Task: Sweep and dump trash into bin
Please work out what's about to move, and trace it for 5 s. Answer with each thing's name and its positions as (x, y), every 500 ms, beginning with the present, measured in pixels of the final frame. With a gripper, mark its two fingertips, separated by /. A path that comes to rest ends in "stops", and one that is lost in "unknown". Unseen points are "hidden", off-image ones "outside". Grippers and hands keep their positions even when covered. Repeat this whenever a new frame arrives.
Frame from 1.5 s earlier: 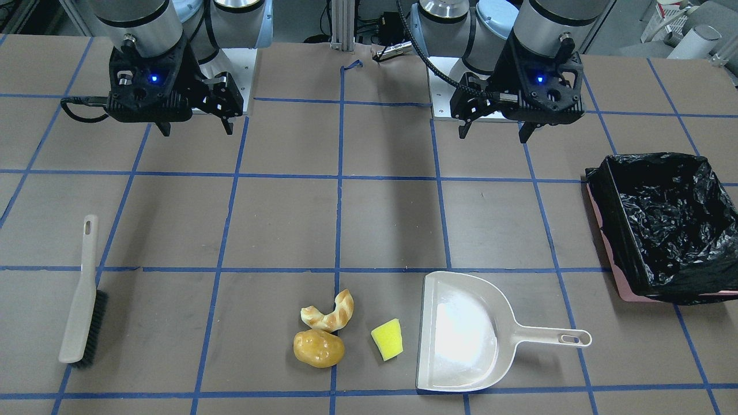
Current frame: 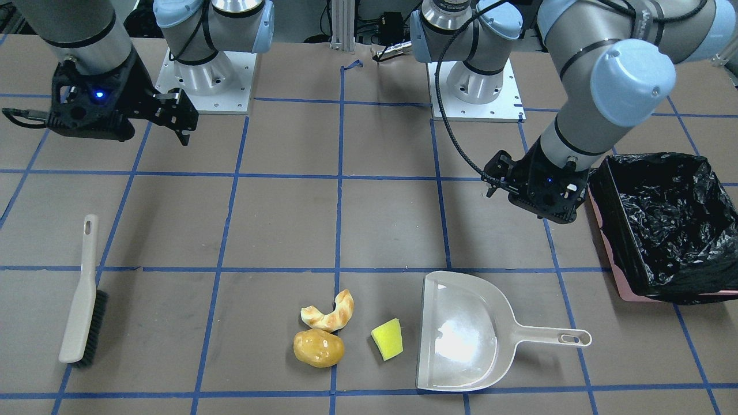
white hand brush: (83, 304) (83, 304) (83, 304) (83, 304) (83, 304) (83, 304) (83, 304) (81, 308) (78, 314) (105, 318) (136, 321)
robot's left gripper: (536, 215)/(489, 195) (557, 282)/(522, 245) (551, 319)/(533, 275) (540, 341)/(534, 296) (542, 352)/(538, 306) (557, 356)/(549, 310) (560, 357)/(550, 311) (558, 355)/(548, 315) (552, 345)/(549, 329) stops
robot's right gripper: (186, 142)/(128, 138) (131, 168)/(76, 166) (115, 191)/(61, 193) (107, 210)/(55, 214) (114, 226)/(66, 231) (115, 231)/(74, 236) (112, 233)/(79, 237) (101, 236)/(87, 237) (96, 242)/(82, 244) (108, 247)/(94, 248) (163, 248)/(149, 247)

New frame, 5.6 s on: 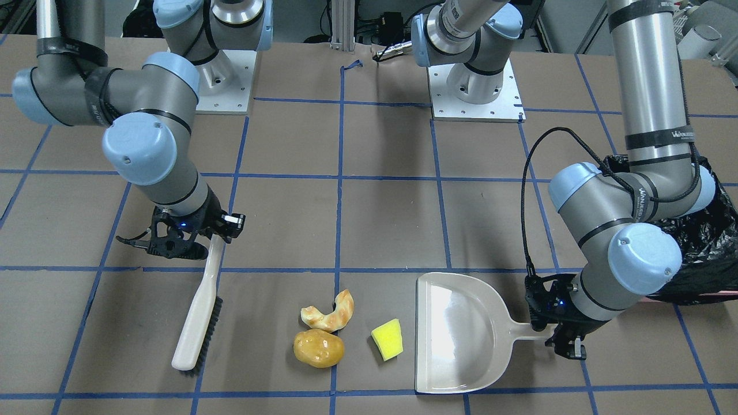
white hand brush: (203, 309) (241, 299) (278, 290) (289, 296) (300, 301) (311, 304) (325, 307) (352, 310) (378, 312) (398, 310) (417, 307)
curved croissant: (330, 314) (330, 314) (330, 314) (331, 314) (335, 314) (344, 314) (356, 315) (378, 315) (399, 316) (419, 314) (438, 312)
golden-brown potato: (318, 348) (318, 348) (318, 348) (320, 349) (326, 350) (338, 353) (351, 356) (375, 361) (398, 366) stops
yellow sponge piece: (387, 339) (387, 339) (387, 339) (387, 339) (387, 339) (387, 339) (390, 339) (407, 338) (424, 338) (435, 343) (444, 350)
robot's right gripper: (230, 239)/(217, 237) (272, 226)/(260, 225) (298, 218)/(286, 217) (308, 219)/(296, 218) (318, 230)/(306, 229) (327, 232)/(315, 230) (349, 236)/(337, 234) (377, 240)/(365, 237) (406, 244)/(394, 241) (430, 245)/(419, 242) (449, 245)/(437, 241)

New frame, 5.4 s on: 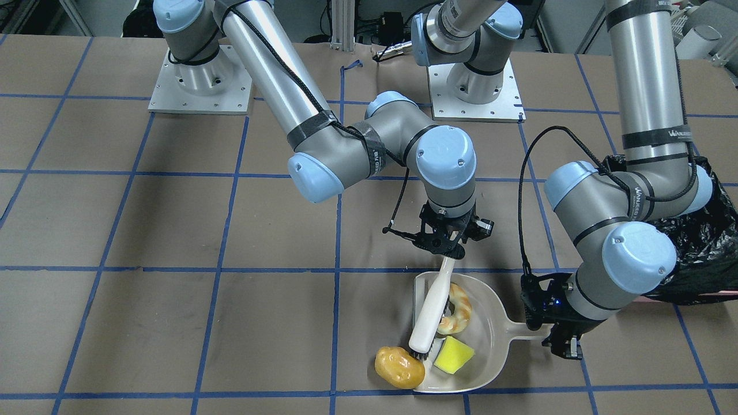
white hand brush: (434, 304) (406, 309) (379, 315) (372, 328) (372, 344) (375, 354) (391, 344) (407, 334) (396, 331) (376, 329) (356, 327)
golden-brown potato: (399, 368) (399, 368) (400, 368) (402, 368) (403, 369) (408, 368) (421, 365) (435, 362) (440, 361) (443, 361) (446, 362)
yellow sponge piece: (453, 355) (453, 355) (453, 355) (453, 355) (453, 355) (455, 355) (462, 353) (469, 351) (472, 351) stops
robot's right gripper: (464, 239)/(452, 235) (452, 219)/(439, 215) (404, 230)/(391, 227) (375, 249)/(362, 249) (374, 268)/(361, 268) (378, 278)/(365, 278) (393, 278)/(381, 277) (416, 266)/(403, 265) (435, 260)/(423, 258) (438, 257)/(426, 255) (397, 246)/(383, 245)

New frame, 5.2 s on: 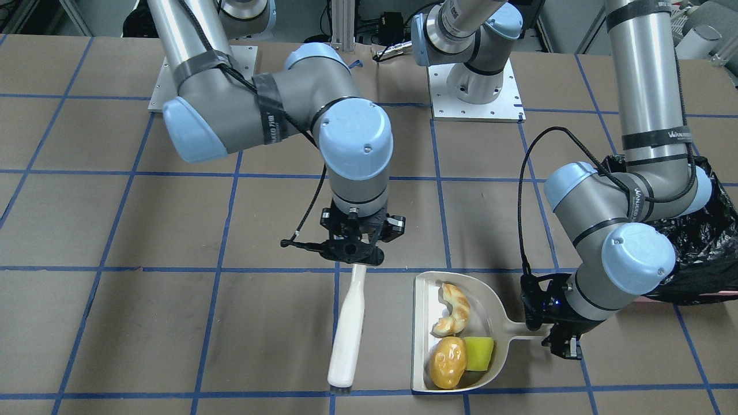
white hand brush: (349, 326) (272, 328) (193, 332) (138, 330) (110, 322) (93, 317) (81, 314) stops
white dustpan: (472, 332) (472, 332) (472, 331) (489, 318) (522, 295) (587, 261) (656, 227) (705, 205) (728, 198) (733, 196) (724, 199)
curved croissant: (453, 310) (453, 310) (454, 309) (470, 296) (503, 273) (564, 242) (630, 210) (684, 190) (706, 188) (671, 214) hidden
golden-brown potato: (447, 362) (447, 362) (449, 361) (468, 349) (506, 328) (572, 293) (642, 256) (695, 234) (720, 227) (681, 248) hidden
yellow sponge piece: (477, 353) (477, 353) (479, 351) (498, 339) (534, 317) (599, 284) (668, 250) (719, 224) hidden (675, 255) hidden
robot's left gripper: (544, 345)/(542, 329) (544, 345)/(542, 328) (544, 345)/(541, 328) (560, 333)/(557, 316) (604, 303)/(598, 286) (660, 273)/(654, 257) outside/(732, 219) outside outside outside outside
robot's right gripper: (374, 243)/(360, 241) (302, 239)/(288, 237) (216, 248)/(201, 247) (158, 252)/(144, 252) (134, 249)/(120, 249) (117, 243)/(104, 244) (108, 241)/(95, 241) stops

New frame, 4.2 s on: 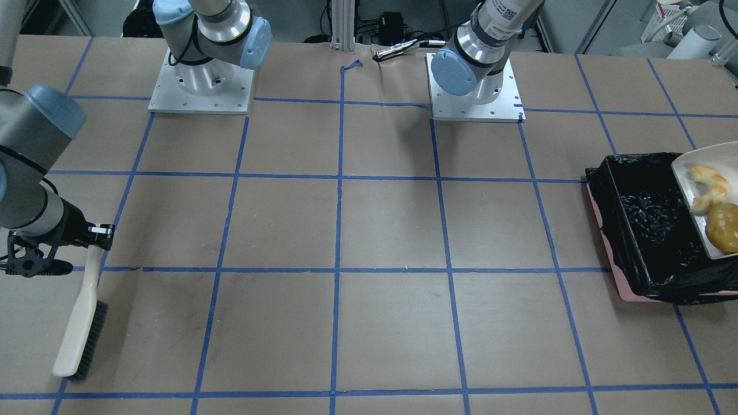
white dustpan: (733, 197) (733, 196) (718, 202) (700, 209) (649, 231) (585, 265) (526, 303) (493, 326) (482, 331) stops
curved croissant: (710, 189) (648, 228) hidden hidden hidden hidden (642, 232) hidden hidden hidden hidden
golden-brown potato: (725, 227) (655, 260) hidden hidden hidden hidden hidden hidden hidden hidden hidden
robot's left gripper: outside outside outside outside outside (659, 273)/(651, 257) (602, 311)/(596, 295) (570, 333)/(565, 317) (553, 342)/(549, 325) (554, 340)/(550, 324) (554, 346)/(548, 316)
robot's right gripper: (109, 246)/(96, 245) (109, 246)/(96, 246) (112, 246)/(92, 246) (119, 245)/(80, 244) (115, 243)/(68, 242) (116, 224)/(65, 224) (181, 176)/(128, 173) (210, 142)/(153, 142) stops

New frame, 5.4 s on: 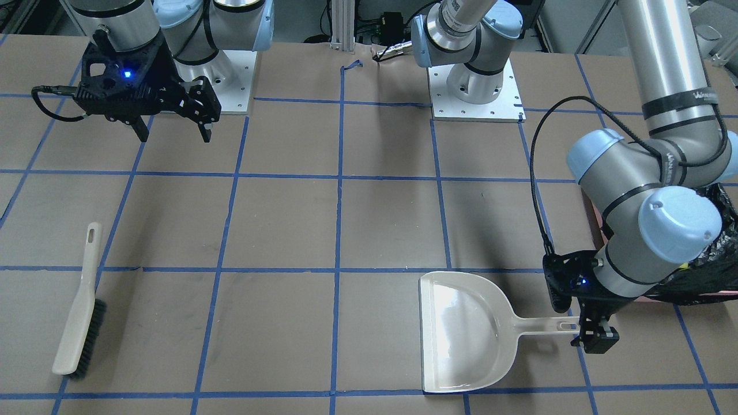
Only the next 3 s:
robot's left gripper: (574, 343)/(561, 296) (586, 298)/(565, 249) (580, 246)/(539, 204) (551, 207)/(495, 184) (516, 173)/(460, 173) (513, 163)/(459, 168) (514, 160)/(460, 165)

